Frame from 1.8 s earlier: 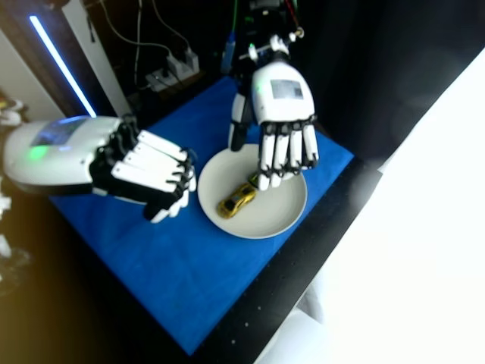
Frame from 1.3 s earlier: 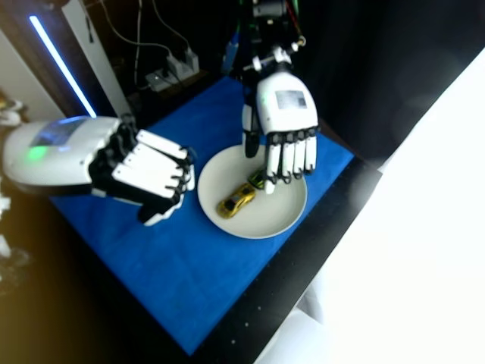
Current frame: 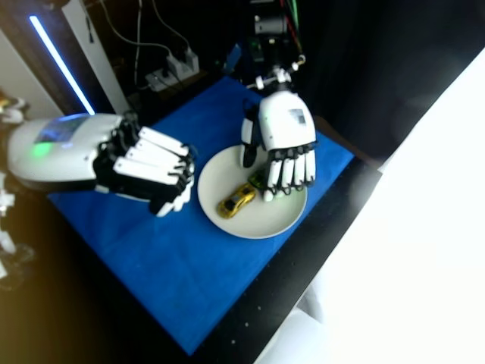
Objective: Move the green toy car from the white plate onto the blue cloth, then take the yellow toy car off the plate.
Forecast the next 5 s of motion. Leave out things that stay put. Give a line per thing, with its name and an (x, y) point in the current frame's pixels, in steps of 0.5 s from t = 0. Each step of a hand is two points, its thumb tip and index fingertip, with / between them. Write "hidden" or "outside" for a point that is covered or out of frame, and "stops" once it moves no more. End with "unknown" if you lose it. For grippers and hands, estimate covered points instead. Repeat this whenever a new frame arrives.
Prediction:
green toy car: (265, 175) (264, 175) (263, 174) (258, 159) (250, 134) hidden hidden hidden (208, 122) stops
left robot hand: (148, 165)/(190, 183) (148, 165)/(191, 182) (148, 165)/(191, 182) (148, 165)/(189, 183) (148, 165)/(184, 184) (149, 167)/(191, 185) (149, 167)/(193, 185) (152, 169)/(196, 187) (164, 170)/(208, 184) (202, 168)/(246, 177) (216, 172)/(253, 181)
right robot hand: (247, 166)/(268, 199) (249, 167)/(268, 195) (251, 169)/(268, 191) (248, 158)/(262, 175) (241, 138)/(251, 150) (221, 113)/(229, 121) (205, 102)/(211, 112) (202, 101)/(217, 119) (201, 93)/(246, 116) (205, 91)/(249, 112) (207, 95)/(247, 115)

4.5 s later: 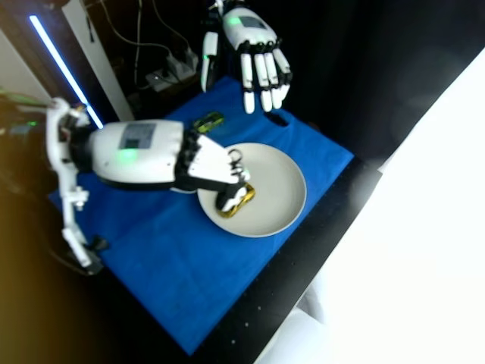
yellow toy car: (236, 200) (236, 200) (236, 200) (236, 200) (237, 200) (237, 201) (238, 202) (239, 204) (243, 210) (241, 212) (234, 210)
left robot hand: (202, 168)/(246, 177) (216, 172)/(253, 181) (224, 176)/(253, 185) (228, 176)/(257, 184) (230, 178)/(263, 186) (229, 181)/(260, 189) (229, 184)/(258, 192) (230, 187)/(255, 196) (233, 192)/(252, 199) (232, 194)/(249, 201) (225, 190)/(243, 197)

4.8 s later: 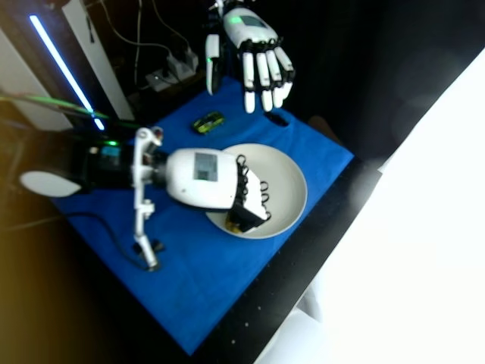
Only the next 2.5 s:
yellow toy car: (239, 215) (227, 204) (188, 183) (164, 176) (150, 178) (138, 180)
left robot hand: (230, 196)/(246, 203) (217, 182)/(239, 188) (181, 161)/(209, 164) (158, 152)/(191, 153) (143, 151)/(180, 151) (131, 150)/(171, 150)

